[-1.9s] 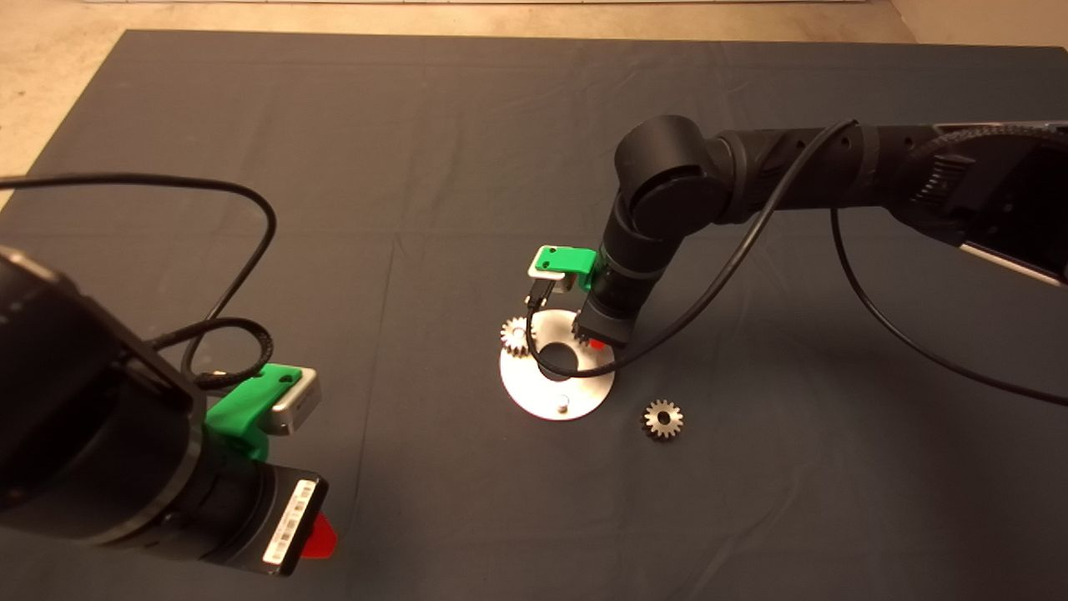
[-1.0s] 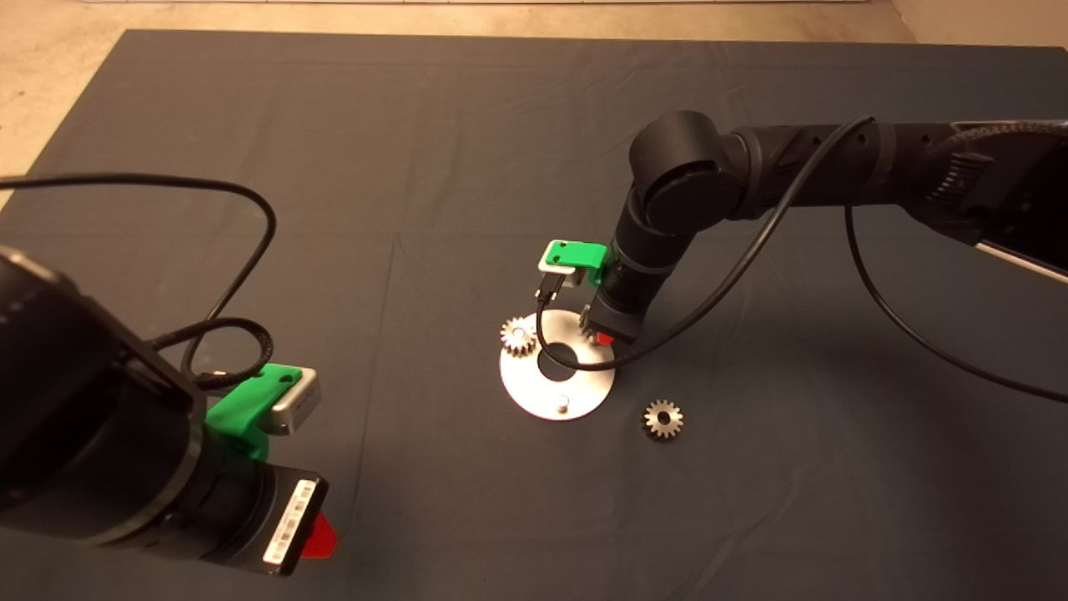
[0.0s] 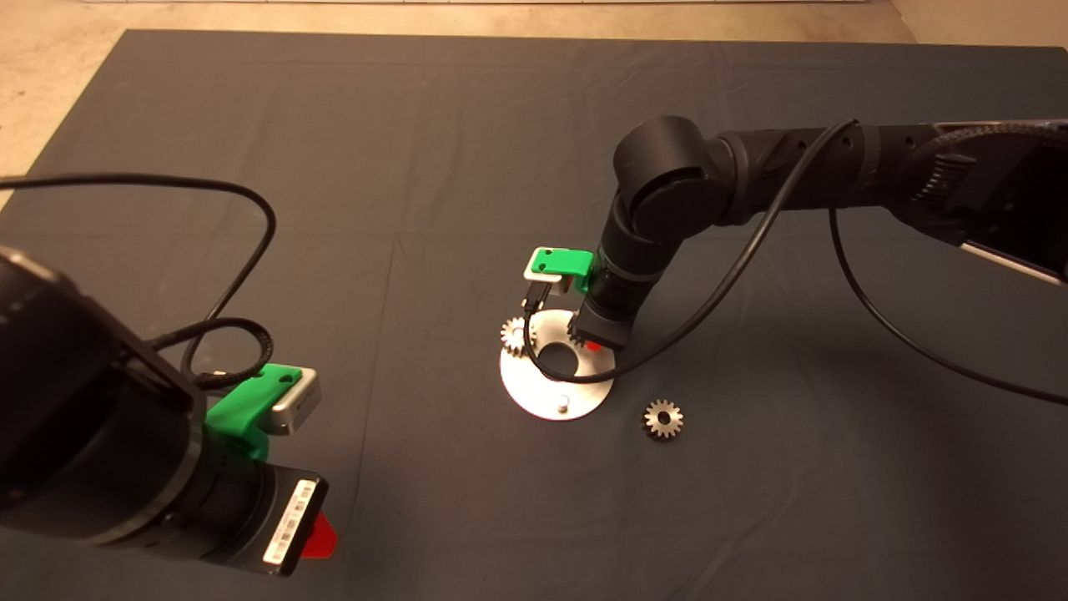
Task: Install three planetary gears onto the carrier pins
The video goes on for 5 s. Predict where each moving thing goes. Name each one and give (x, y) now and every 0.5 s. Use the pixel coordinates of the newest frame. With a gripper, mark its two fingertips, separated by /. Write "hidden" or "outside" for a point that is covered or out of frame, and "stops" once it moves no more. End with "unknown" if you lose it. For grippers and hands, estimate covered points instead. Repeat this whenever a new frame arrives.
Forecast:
robot's right gripper: (594, 342)/(602, 320) (604, 338)/(612, 317) (604, 338)/(612, 317) (604, 338)/(612, 317) (604, 339)/(612, 318) (604, 341)/(611, 320) (605, 341)/(613, 320) (607, 342)/(614, 321) (609, 353)/(616, 332) stops

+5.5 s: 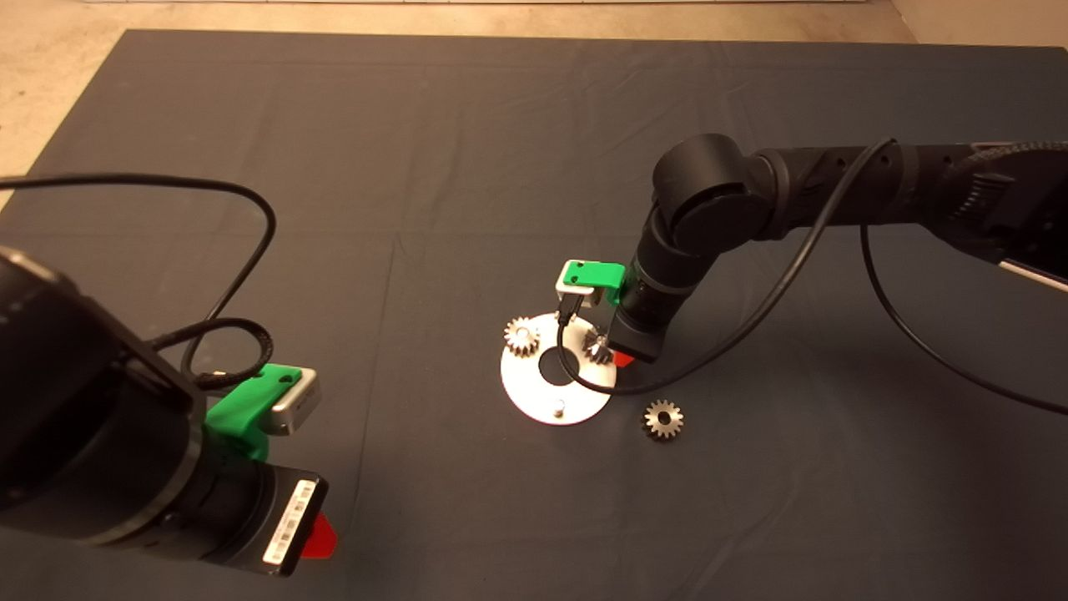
robot's left gripper: (243, 541)/(318, 551) (243, 541)/(318, 551) (243, 540)/(318, 551) (245, 547)/(319, 560) (246, 553)/(320, 567) stops
robot's right gripper: (619, 358)/(629, 329) (649, 368)/(660, 330) (662, 400)/(670, 349) (698, 449)/(698, 384) (728, 465)/(720, 392) (713, 450)/(699, 377) (683, 454)/(668, 384) (671, 457)/(657, 390) (667, 450)/(656, 386) stops

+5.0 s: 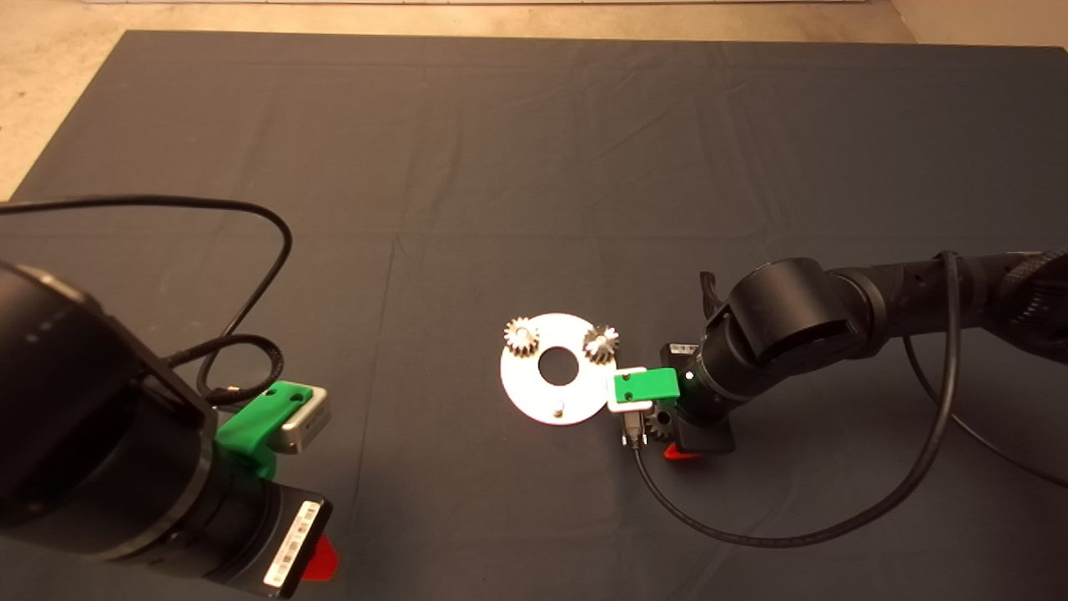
small silver gear: (662, 419) (662, 419) (662, 419) (663, 419) (665, 424) (664, 434) (651, 434) (620, 417) (604, 394) (591, 393) (572, 400)
robot's right gripper: (667, 448)/(659, 394) (668, 443)/(661, 397) (667, 439)/(661, 401) (667, 436)/(662, 404) (667, 440)/(662, 410) (666, 452)/(660, 421) (655, 457)/(647, 426) (621, 437)/(616, 406) (609, 404)/(606, 374) (598, 408)/(597, 378) (579, 417)/(579, 385)

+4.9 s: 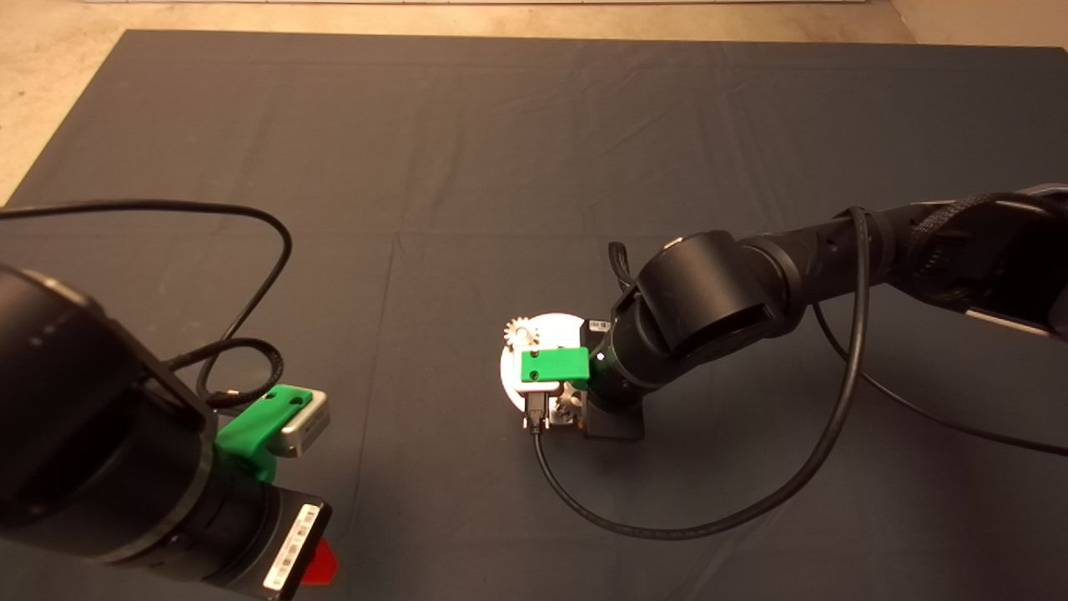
small silver gear: (574, 401) (558, 393) (549, 392) (552, 390) (555, 387) (557, 386) (558, 390) (559, 393) stops
robot's right gripper: (579, 417)/(579, 385) (568, 412)/(568, 381) (556, 408)/(557, 378) (558, 408)/(559, 377) (564, 398)/(564, 368) (565, 403)/(565, 372) (567, 408)/(567, 377) (569, 412)/(568, 381) stops

